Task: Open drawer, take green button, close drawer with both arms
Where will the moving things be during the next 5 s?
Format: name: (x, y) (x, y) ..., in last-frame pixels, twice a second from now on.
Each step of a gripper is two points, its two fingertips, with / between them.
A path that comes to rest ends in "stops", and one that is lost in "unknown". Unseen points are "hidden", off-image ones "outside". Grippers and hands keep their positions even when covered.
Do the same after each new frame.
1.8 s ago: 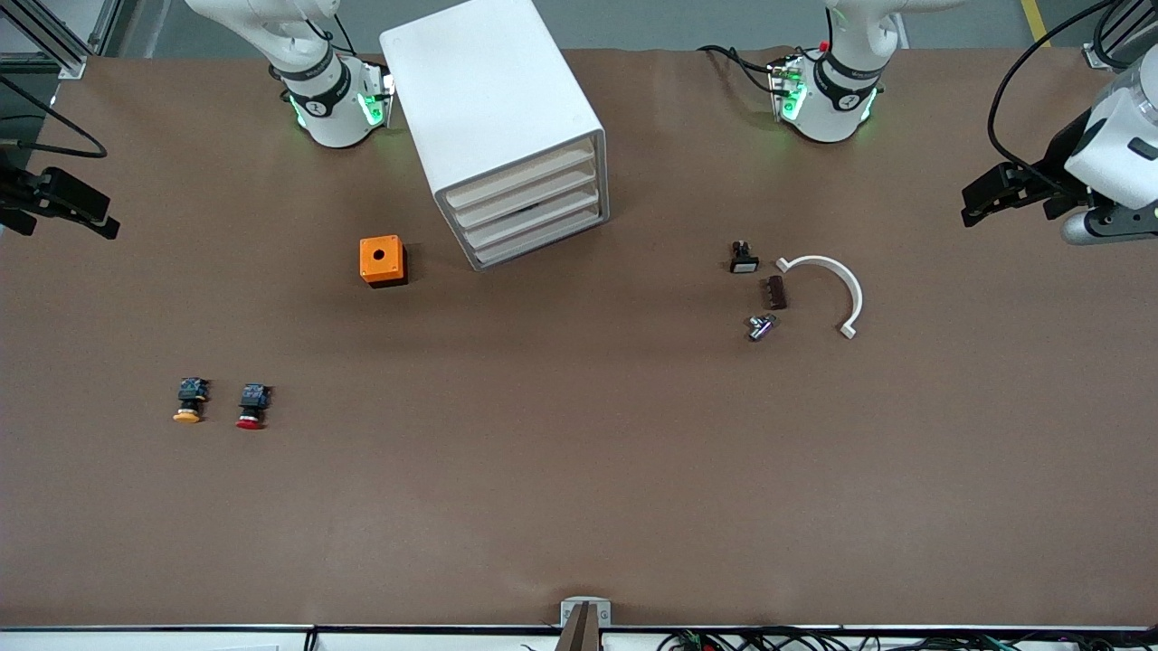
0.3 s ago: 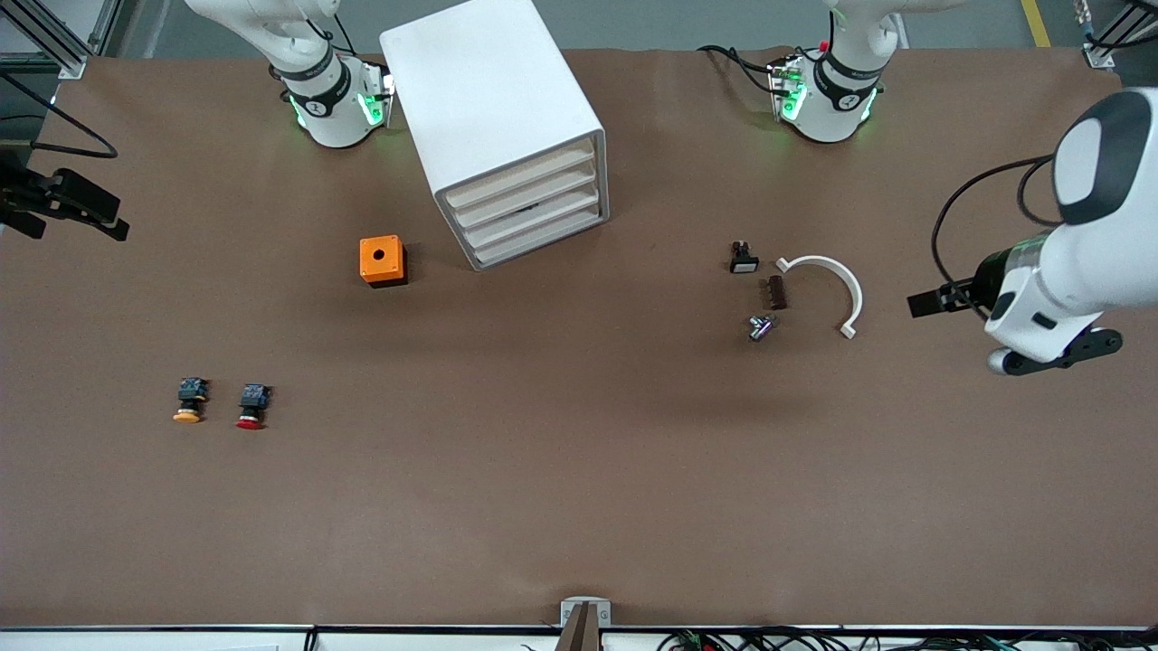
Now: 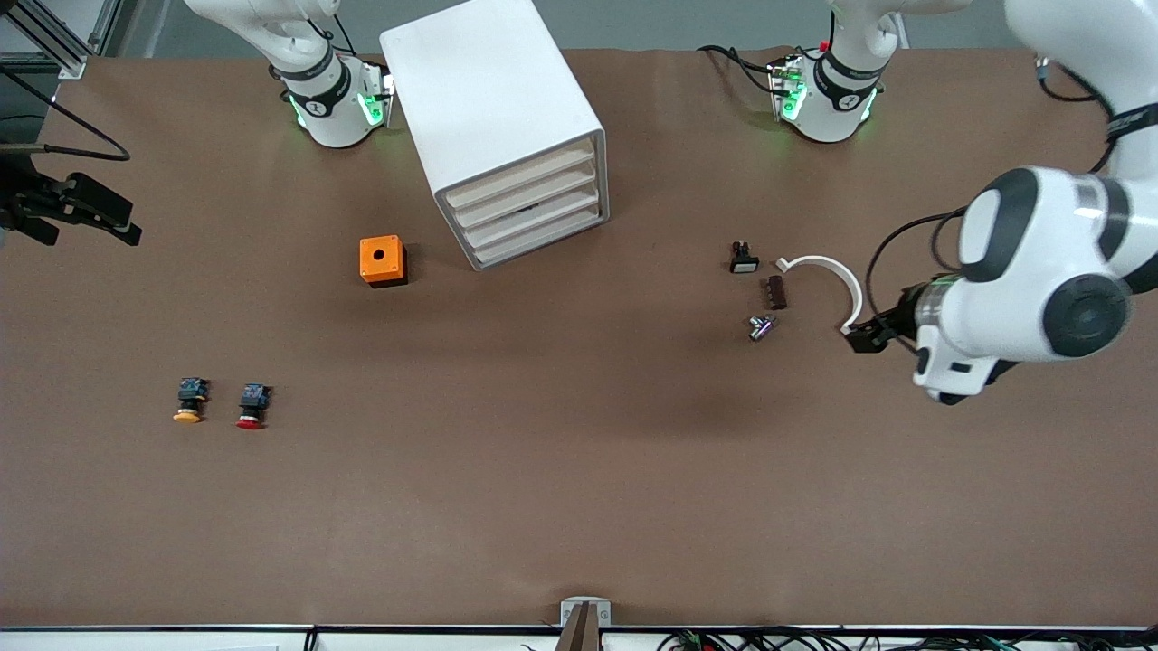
green push button: hidden hidden hidden hidden hidden hidden hidden hidden (521, 215) (545, 255) (555, 281)
white drawer: (516, 192) (516, 192) (516, 192) (516, 192) (516, 192) (516, 192) (516, 192) (516, 192) (517, 195) (538, 228) (548, 250)
robot's left gripper: (853, 329)/(903, 295) (780, 322)/(817, 280) (758, 287)/(796, 249) (682, 260)/(712, 217) (610, 259)/(623, 213) (563, 251)/(563, 215) (551, 229)/(548, 207) (548, 218)/(545, 201) (550, 216)/(549, 211) (578, 265)/(577, 261) (596, 302)/(596, 281)
robot's right gripper: (61, 239)/(137, 239) (73, 247)/(143, 251) (115, 260)/(161, 293) (152, 275)/(153, 336) (187, 306)/(154, 372) (199, 313)/(169, 378) (236, 312)/(221, 376) (291, 308)/(293, 369) (381, 288)/(400, 343) (462, 252)/(491, 300) (492, 253)/(520, 301)

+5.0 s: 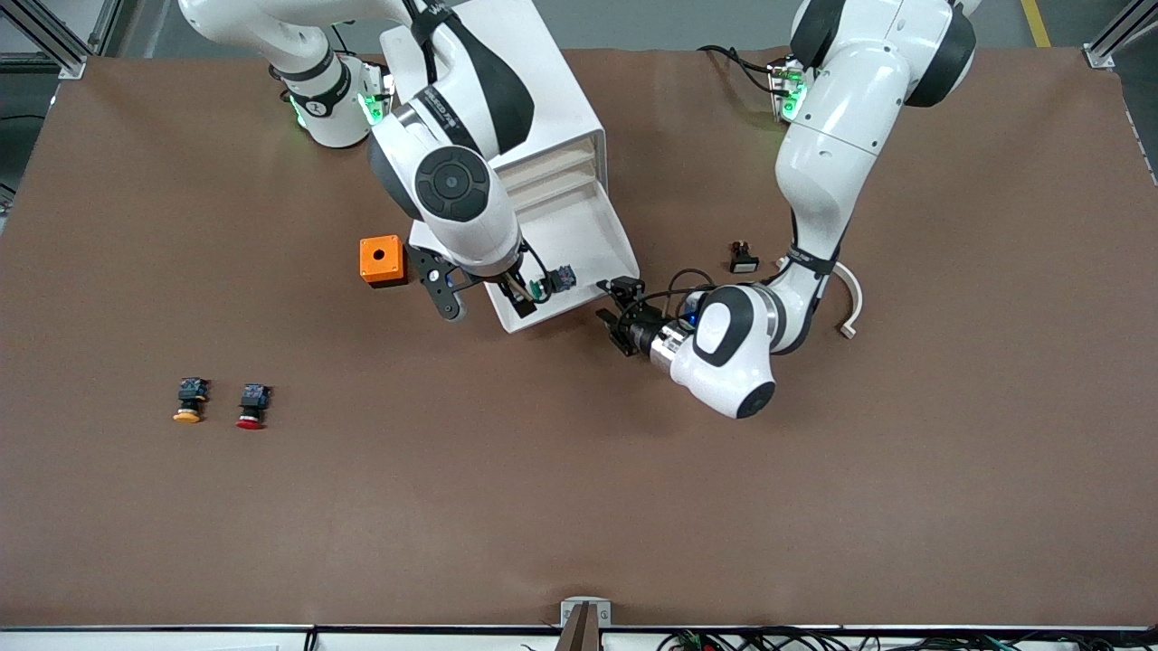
green push button: (555, 282) (555, 282) hidden (555, 284) (555, 284) (555, 284) (555, 284) hidden hidden (289, 389) (296, 396)
robot's left gripper: (598, 307)/(598, 283) (634, 361)/(645, 312) (710, 380)/(737, 333) (744, 381)/(790, 349) (739, 384)/(785, 354) (737, 393)/(782, 362) (734, 393)/(780, 362) (733, 396)/(778, 365) (732, 396)/(777, 366) (724, 391)/(769, 362) (683, 371)/(729, 347)
robot's right gripper: (494, 254)/(521, 301) (521, 266)/(543, 313) (535, 262)/(557, 306) (547, 250)/(570, 293) (544, 255)/(567, 297) (552, 266)/(563, 287) (554, 267)/(564, 286) (508, 263)/(521, 283) (403, 296)/(424, 310) (303, 342)/(328, 349) (281, 391)/(305, 395)

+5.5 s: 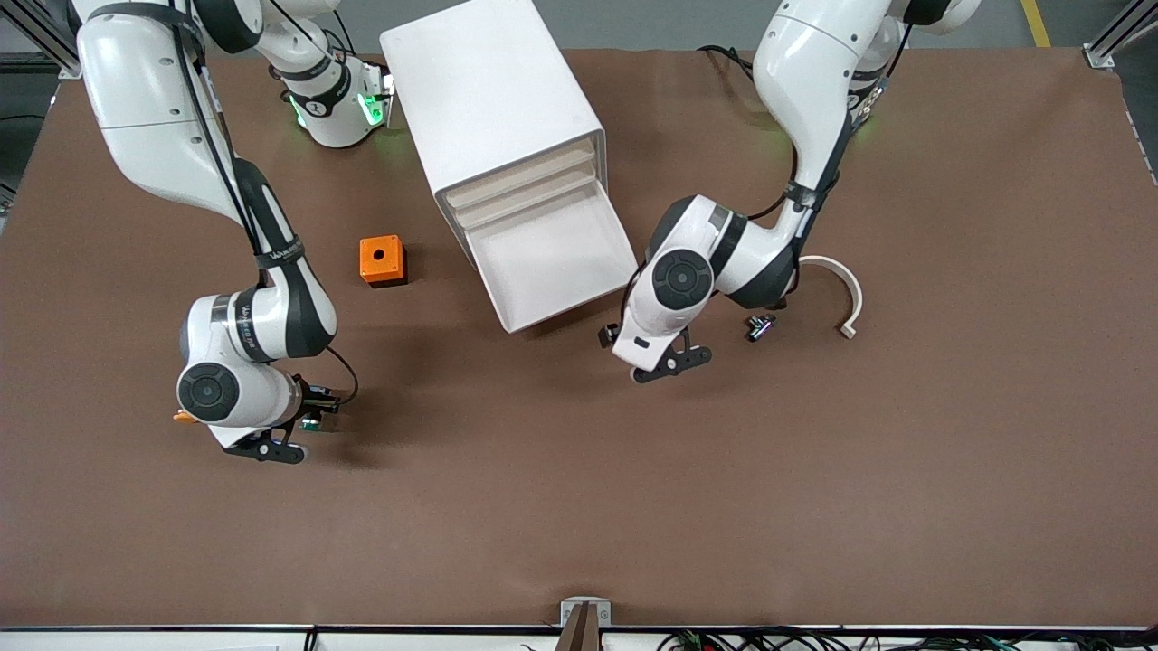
white drawer: (548, 251) (545, 246) (529, 212) (520, 199) stops
robot's left gripper: (615, 340)/(661, 325) (584, 305)/(628, 290) (556, 272)/(600, 260) (535, 238)/(578, 226) (534, 246)/(577, 231) (668, 363)/(716, 339) (766, 391)/(820, 371) (799, 385)/(856, 368) (890, 333)/(957, 322) (926, 279)/(998, 268) (945, 261)/(1019, 248)
robot's right gripper: (304, 399)/(326, 402) (301, 402)/(323, 405) (295, 404)/(317, 407) (301, 398)/(322, 400) (286, 389)/(327, 394) (247, 367)/(301, 374) (194, 346)/(256, 346) (111, 295)/(182, 291) (70, 253)/(148, 250) (33, 249)/(116, 247) (27, 243)/(105, 241)

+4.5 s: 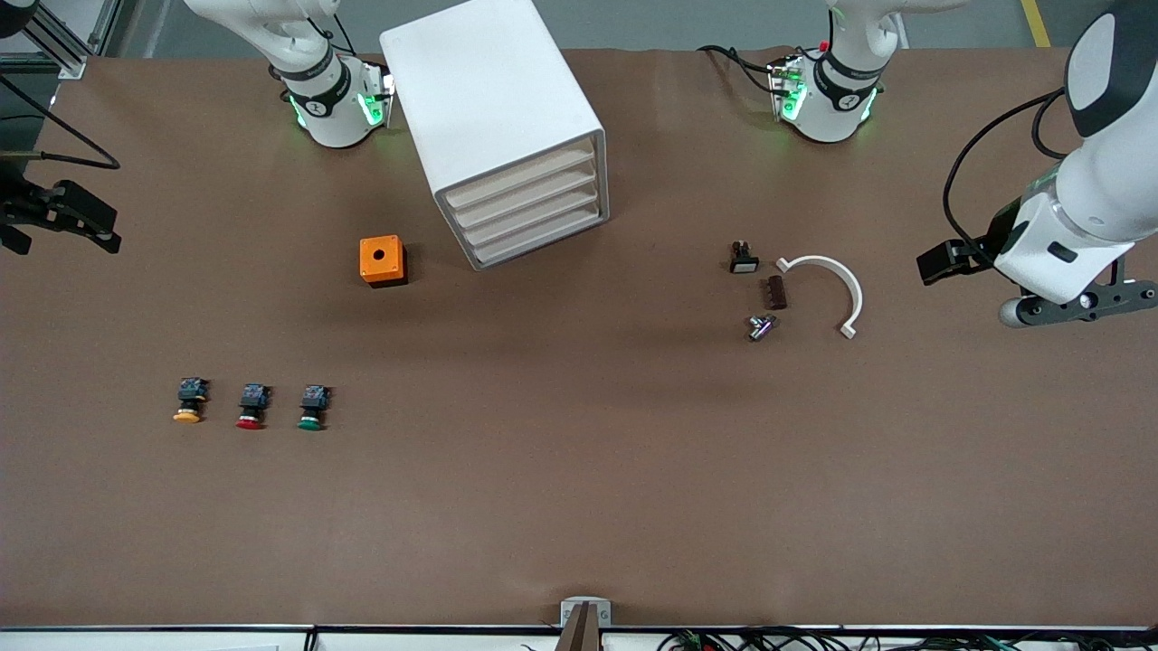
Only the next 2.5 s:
robot's left gripper: (927, 278)/(999, 267) (946, 258)/(1020, 245) (966, 225)/(1041, 211) (980, 202)/(1054, 190) (983, 184)/(1056, 170) (989, 190)/(1062, 177)

